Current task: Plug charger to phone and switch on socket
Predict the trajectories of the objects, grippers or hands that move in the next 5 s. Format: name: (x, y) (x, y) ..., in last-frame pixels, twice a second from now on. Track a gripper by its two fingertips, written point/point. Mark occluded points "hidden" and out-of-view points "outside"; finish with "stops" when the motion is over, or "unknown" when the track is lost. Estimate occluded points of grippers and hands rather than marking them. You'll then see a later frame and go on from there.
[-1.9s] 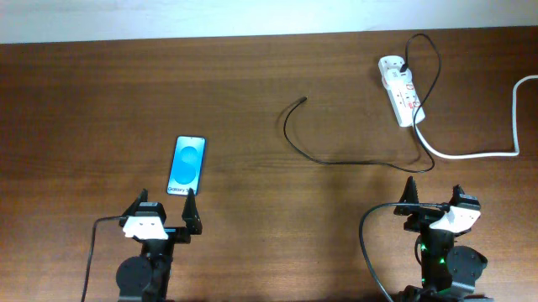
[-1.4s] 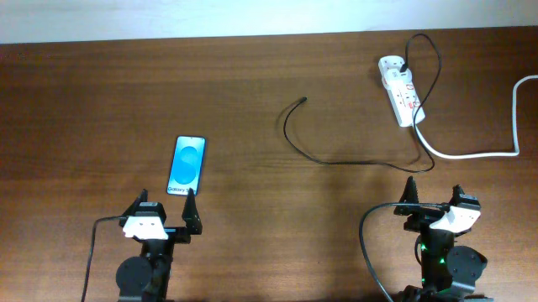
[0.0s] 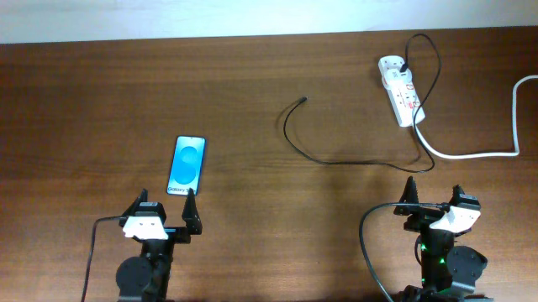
robot's left gripper: (147, 190)/(190, 190) (147, 190)/(190, 190) (147, 190)/(190, 190) (153, 198)/(196, 200) (131, 188)/(182, 192) (128, 148)/(181, 155) (150, 159)/(195, 164) (161, 162)/(202, 161) (164, 147)/(203, 154) (173, 156)/(207, 166) (174, 162)/(208, 171)

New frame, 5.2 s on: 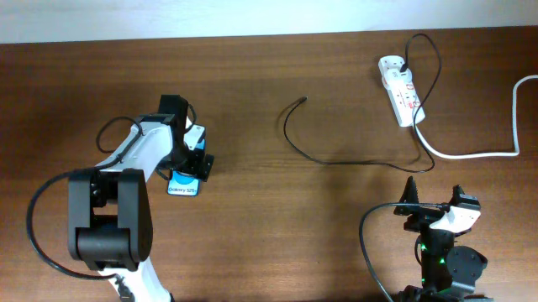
blue-screen Galaxy phone: (187, 165) (187, 165) (187, 166) (190, 159) (197, 154) (210, 151) (215, 149) (208, 149) (204, 153) stops
robot's left gripper: (173, 168)/(207, 177) (171, 169)/(207, 175) (177, 162)/(203, 166) (176, 167)/(203, 171) (181, 145)/(208, 147) (197, 147)/(224, 144) (208, 148)/(232, 135) (194, 149)/(218, 129) (192, 156)/(217, 136) (191, 156)/(216, 136) (191, 151)/(216, 131)
robot's right gripper: (411, 178)/(455, 187) (411, 178)/(455, 187) (411, 178)/(455, 187) (411, 178)/(455, 187) (411, 178)/(455, 187) (411, 178)/(455, 187) (411, 178)/(455, 187) (411, 178)/(455, 187) (406, 178)/(447, 184) (341, 247)/(345, 223) (352, 214)/(354, 199)

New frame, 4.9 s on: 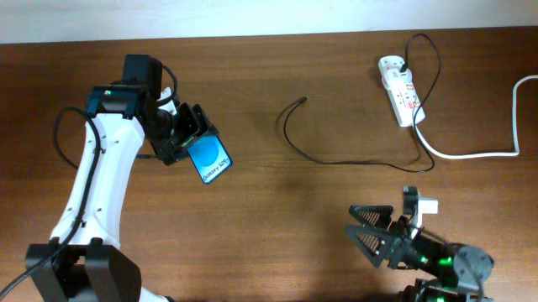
blue-screen Galaxy phone: (203, 150) (203, 149) (201, 147) (216, 147) (230, 147) (246, 149) (258, 152) (258, 152) (264, 153) stops
robot's left gripper: (191, 152)/(216, 132) (191, 150)/(216, 131) (189, 149)/(213, 129) (207, 153)/(229, 129) (220, 153)/(242, 128) (231, 153)/(254, 130) (243, 155)/(267, 132) (243, 155)/(267, 132) (250, 155)/(274, 132) stops
robot's right gripper: (348, 227)/(351, 208) (361, 169)/(365, 164) (310, 197)/(328, 197) (267, 188)/(285, 171) (262, 159)/(279, 158) (262, 156)/(275, 156) (266, 155)/(273, 155) stops

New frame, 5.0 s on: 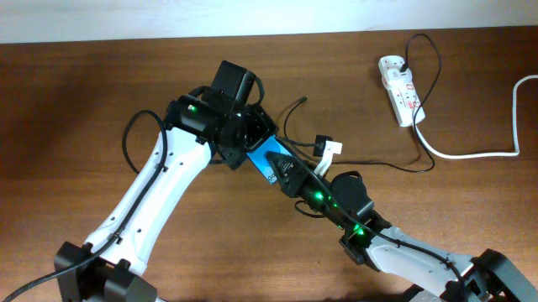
blue-screen Galaxy phone: (264, 152) (252, 159) (243, 165) (245, 163) (250, 157) (255, 151) (253, 156) (244, 164) (240, 165) stops
robot's left gripper: (249, 153)/(274, 131) (223, 166)/(263, 144) (139, 194)/(189, 172) (174, 187)/(211, 173) (200, 177)/(206, 154) (216, 175)/(226, 149) (233, 168)/(244, 140) (237, 166)/(244, 144) (238, 160)/(242, 149) (239, 156)/(240, 152) (239, 156)/(240, 154)
robot's right gripper: (269, 155)/(269, 155) (261, 165)/(262, 165) (254, 174)/(255, 174) (258, 170)/(258, 170) (267, 164)/(267, 165) (266, 159)/(266, 159) (256, 170)/(256, 171) (252, 173)/(252, 174) (248, 173)/(247, 173) stops

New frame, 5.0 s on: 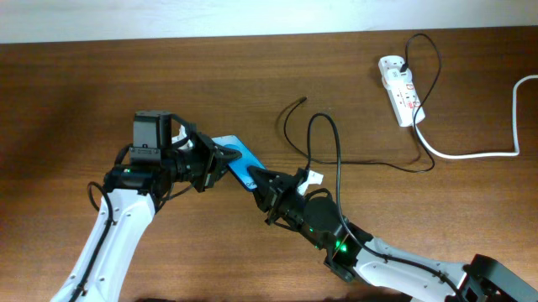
blue-screen Galaxy phone: (240, 163) (232, 169) (222, 193) (226, 194) stops
robot's left gripper: (239, 156)/(240, 154) (230, 161)/(231, 160) (219, 186)/(220, 185) (226, 187)/(227, 186) stops
robot's right gripper: (249, 169)/(248, 173) (249, 174)/(249, 190) (248, 208)/(276, 218) (281, 233)/(317, 229) (306, 232)/(346, 229) (323, 215)/(368, 214) (315, 215)/(360, 214) (318, 164)/(361, 176) (292, 109)/(311, 126) (295, 97)/(304, 112) (295, 96)/(299, 106)

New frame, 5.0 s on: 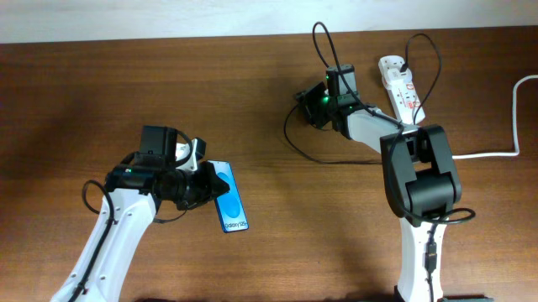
blue-screen Galaxy phone: (227, 196) (225, 189) (216, 156) (210, 124) (187, 105) stops
black charger cable: (378, 163) (376, 165) (372, 171) (354, 163) (339, 152) (330, 147) (327, 144) stops
robot's left gripper: (226, 189)/(227, 188) (226, 189)/(227, 188) (216, 138)/(217, 138) (216, 116)/(216, 116) (182, 93)/(182, 93) (181, 89)/(181, 89) (185, 94)/(185, 94) stops
robot's right gripper: (295, 96)/(299, 106) (295, 107)/(295, 107) (304, 133)/(304, 134) (258, 203)/(258, 203) (237, 185)/(237, 184) (226, 167)/(226, 166) (224, 163)/(224, 163) stops

